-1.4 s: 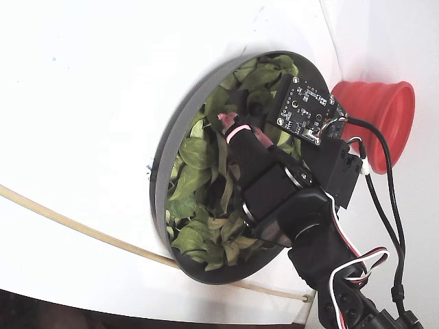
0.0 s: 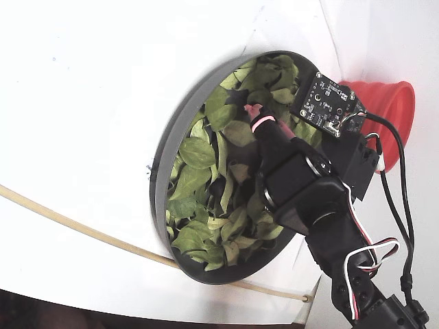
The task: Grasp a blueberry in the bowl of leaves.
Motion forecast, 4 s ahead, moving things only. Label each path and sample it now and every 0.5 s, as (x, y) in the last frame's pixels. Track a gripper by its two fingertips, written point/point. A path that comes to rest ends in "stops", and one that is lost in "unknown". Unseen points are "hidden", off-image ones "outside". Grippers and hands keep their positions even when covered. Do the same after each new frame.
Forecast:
black gripper with pink fingertips: (248, 108)/(257, 108) (246, 105)/(255, 105) (244, 102)/(252, 102) (242, 99)/(250, 99) (242, 98)/(249, 99) (241, 98)/(248, 99) (241, 98)/(248, 99) (240, 101)/(247, 102) (253, 100)/(260, 101)

